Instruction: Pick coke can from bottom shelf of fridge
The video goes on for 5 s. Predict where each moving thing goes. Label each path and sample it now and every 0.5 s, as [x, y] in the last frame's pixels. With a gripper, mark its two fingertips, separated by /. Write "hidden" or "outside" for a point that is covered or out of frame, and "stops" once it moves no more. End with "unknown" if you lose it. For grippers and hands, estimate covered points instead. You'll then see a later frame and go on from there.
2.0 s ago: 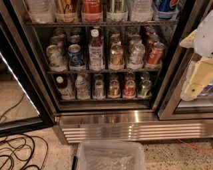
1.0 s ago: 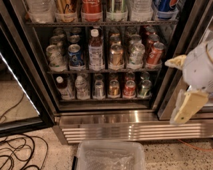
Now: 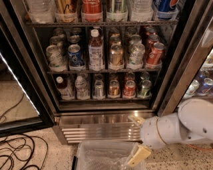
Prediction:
robot gripper: [126, 166]/[128, 117] [118, 169]/[126, 129] [112, 169]/[127, 135] [106, 164]/[129, 131] [105, 159]/[130, 126] [105, 155]/[131, 124] [104, 148]/[133, 118] [104, 144]/[135, 116] [105, 138]/[135, 114] [107, 132]/[135, 112] [109, 125]/[134, 110]

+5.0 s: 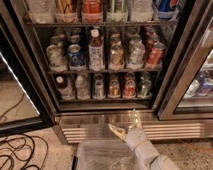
robot gripper: [109, 125]/[134, 110] [114, 118]/[130, 109] [114, 117]/[134, 107] [113, 116]/[138, 105] [113, 114]/[139, 103] [114, 111]/[140, 101] [114, 108]/[140, 99] [115, 105]/[141, 97] [115, 102]/[140, 95] [116, 101]/[140, 94] [116, 100]/[140, 94]

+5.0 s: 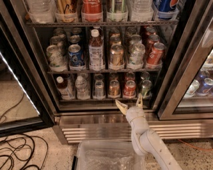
red coke can: [129, 89] [129, 89] [129, 89] [129, 89] [129, 89] [129, 89] [129, 89] [129, 90] [128, 90] [128, 100] [127, 109]
red coke can: [129, 79] [129, 79] [129, 79] [129, 79] [129, 79] [129, 79] [129, 79] [129, 80] [128, 80] [129, 83] [130, 87]
robot gripper: [116, 100]/[140, 94] [119, 95]/[137, 91] [119, 92]/[137, 89] [120, 90]/[137, 87] [120, 89]/[137, 86] [122, 88]/[137, 86] [122, 88]/[137, 86] [121, 88]/[136, 86] [120, 89]/[135, 86] [120, 99]/[134, 94] [120, 108]/[133, 102]

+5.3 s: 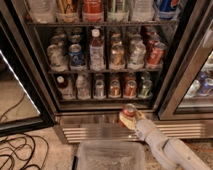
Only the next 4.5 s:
red coke can: [127, 115] [130, 119] [130, 117] [128, 113] [126, 108] [126, 111] [125, 112] [124, 111] [121, 105] [118, 102]
robot gripper: [120, 115]/[132, 107] [123, 119]/[135, 111] [122, 119]/[135, 109] [121, 115]/[133, 104] [119, 112]/[131, 98] [120, 119]/[130, 99] [118, 121]/[130, 99] [116, 120]/[128, 96] [112, 116]/[125, 89] [109, 114]/[122, 85]

